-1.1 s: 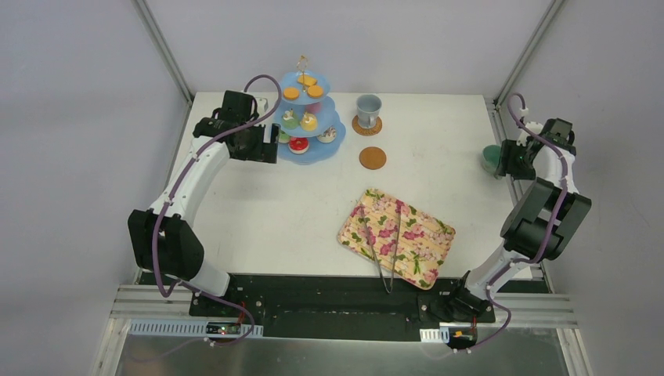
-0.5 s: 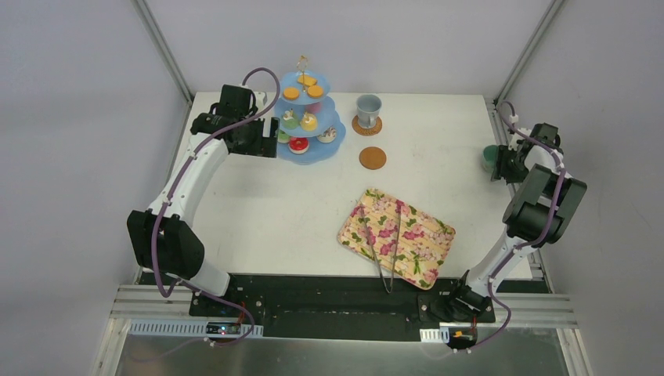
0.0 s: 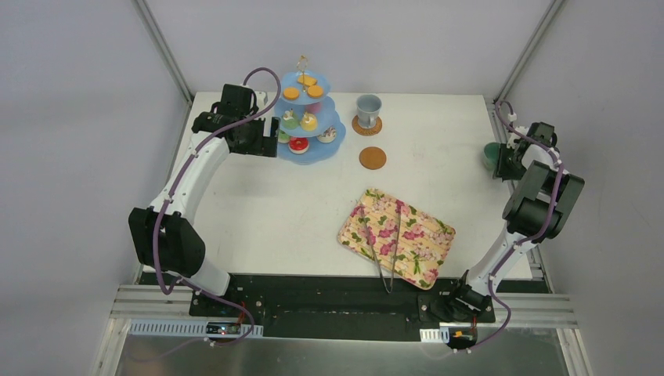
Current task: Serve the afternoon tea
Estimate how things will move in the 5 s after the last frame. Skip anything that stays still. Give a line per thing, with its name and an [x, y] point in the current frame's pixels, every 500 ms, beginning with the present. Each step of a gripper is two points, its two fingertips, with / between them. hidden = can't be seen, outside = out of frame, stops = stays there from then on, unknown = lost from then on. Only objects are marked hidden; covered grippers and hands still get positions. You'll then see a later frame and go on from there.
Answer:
green teacup: [493, 156] [492, 152] hidden hidden hidden hidden [376, 152] stops
robot's right gripper: [497, 176]/[505, 176] [498, 173]/[498, 173] [418, 143]/[419, 143] [380, 154]/[381, 154] [372, 158]/[373, 158] [372, 165]/[373, 165] [372, 166]/[373, 166] [372, 168]/[373, 168] [368, 170]/[376, 170] [369, 169]/[376, 169] [371, 165]/[373, 165]

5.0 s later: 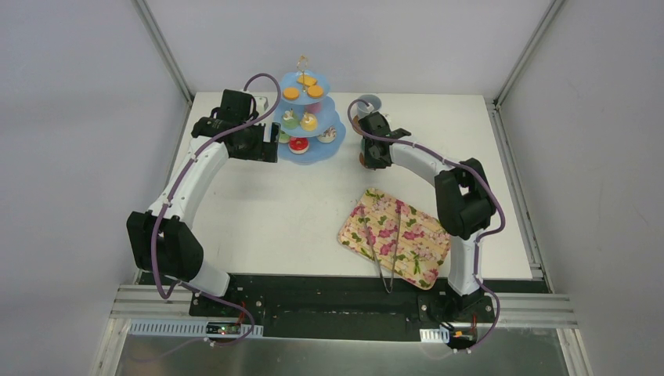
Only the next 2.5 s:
robot's left gripper: [249, 155]/[277, 159] [249, 155]/[277, 159] [249, 155]/[277, 159] [249, 157]/[277, 161] [245, 154]/[275, 154] [210, 107]/[245, 98]
robot's right gripper: [372, 165]/[373, 165] [373, 168]/[375, 167] [372, 169]/[376, 168] [363, 169]/[383, 167] [368, 143]/[399, 141] [433, 94]/[473, 101]

